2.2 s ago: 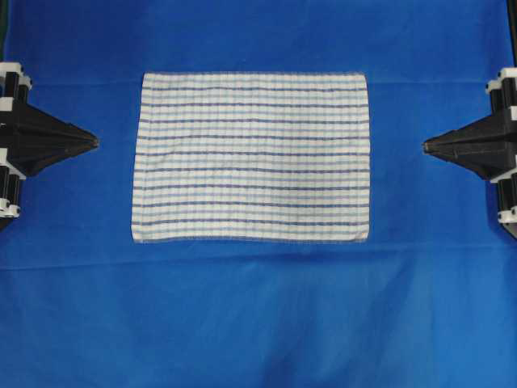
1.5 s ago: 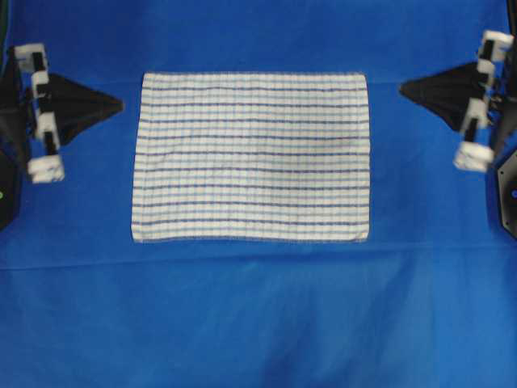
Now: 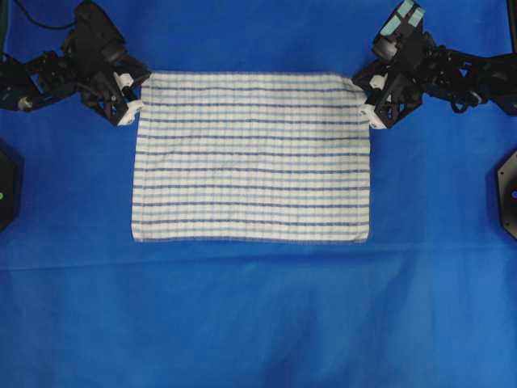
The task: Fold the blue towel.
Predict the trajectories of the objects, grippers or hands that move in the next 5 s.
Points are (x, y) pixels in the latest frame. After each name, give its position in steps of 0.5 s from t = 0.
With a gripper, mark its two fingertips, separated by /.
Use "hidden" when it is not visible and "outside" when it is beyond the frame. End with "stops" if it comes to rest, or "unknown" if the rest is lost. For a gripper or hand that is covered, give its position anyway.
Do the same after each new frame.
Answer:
blue-striped white towel: (251, 157) (251, 156) (251, 157) (251, 164) (251, 181) (250, 195) stops
robot's left gripper: (151, 66)/(154, 72) (151, 66)/(154, 70) (148, 56)/(151, 60) (148, 98)/(150, 102) (140, 171)/(141, 175) (133, 198)/(133, 202) (135, 193)/(134, 208) (131, 155)/(130, 202) (132, 128)/(137, 173) (144, 130)/(153, 171) (144, 149)/(146, 159)
robot's right gripper: (354, 85)/(360, 76) (353, 80)/(360, 71) (356, 73)/(363, 64) (364, 113)/(370, 103) (366, 188)/(369, 176) (371, 216)/(373, 204) (364, 220)/(367, 203) (357, 202)/(366, 158) (358, 172)/(372, 130) (357, 175)/(372, 137) (361, 164)/(367, 150)

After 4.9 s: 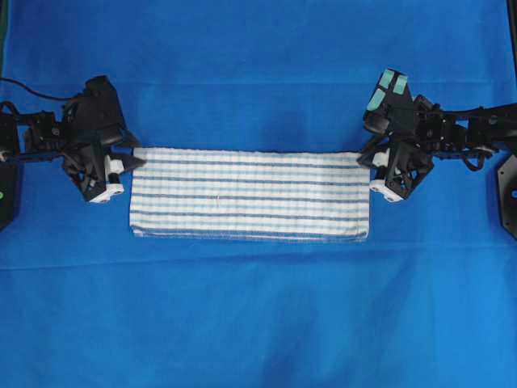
blue-striped white towel: (250, 195) (250, 194) (251, 172) (253, 161) (260, 155) (275, 142) (295, 144) (314, 148) (324, 151) (294, 152) (286, 153)
robot's left gripper: (145, 142)/(150, 163) (142, 152)/(143, 157) (139, 148)/(139, 154) (126, 156)/(126, 162) (165, 201)/(164, 208) (249, 241)/(248, 248) (295, 263)/(294, 269) (356, 264)/(355, 271) (326, 258)/(325, 264) (275, 250)/(274, 256) (272, 243)/(271, 264)
robot's right gripper: (359, 170)/(369, 144) (361, 162)/(366, 150) (371, 146)/(376, 132) (379, 150)/(383, 134) (355, 90)/(362, 76) (320, 41)/(328, 28) (308, 19)/(317, 6) (335, 29)/(344, 16) (315, 27)/(323, 14) (275, 31)/(283, 18) (273, 36)/(283, 18)

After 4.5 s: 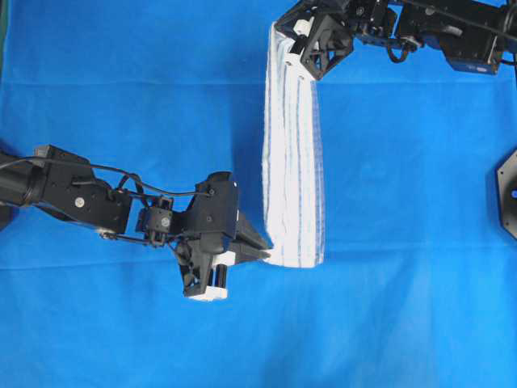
blue-striped white towel: (292, 152) (286, 153) (280, 154) (276, 155) (276, 155) (276, 155) (276, 155) (276, 155) (276, 154) (277, 151) (278, 147)
robot's left gripper: (274, 250)/(274, 256) (272, 241)/(269, 266) (223, 222)/(219, 264) (184, 157)/(185, 197) (170, 121)/(176, 160) (200, 77)/(212, 114) (232, 35)/(249, 66) (244, 35)/(260, 64) (244, 40)/(257, 62) (249, 49)/(252, 53) (253, 34)/(256, 39)
robot's right gripper: (275, 32)/(282, 18) (272, 37)/(284, 17) (285, 51)/(307, 13) (336, 99)/(353, 57) (343, 128)/(356, 83) (325, 85)/(345, 47) (308, 69)/(330, 36) (307, 71)/(328, 40) (306, 66)/(321, 44) (311, 61)/(319, 50) (313, 47)/(322, 35)

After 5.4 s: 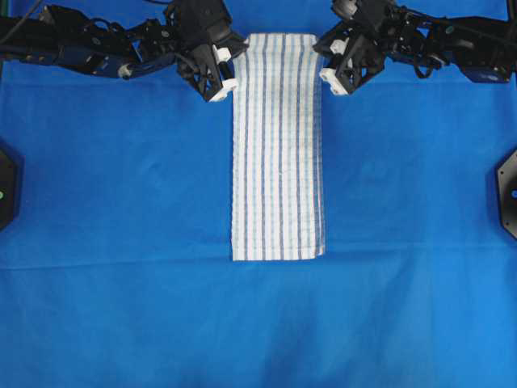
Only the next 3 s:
blue-striped white towel: (278, 147) (278, 176) (277, 191) (276, 203) stops
robot's left gripper: (252, 41)/(254, 45) (250, 124)/(251, 129) (247, 205)/(247, 211) (245, 231)/(244, 237) (248, 231)/(247, 239) (251, 207)/(245, 256) (203, 178)/(196, 231)
robot's right gripper: (315, 53)/(323, 41) (319, 131)/(325, 116) (317, 201)/(319, 185) (318, 223)/(319, 207) (315, 227)/(317, 207) (316, 238)/(319, 194) (349, 226)/(346, 174)

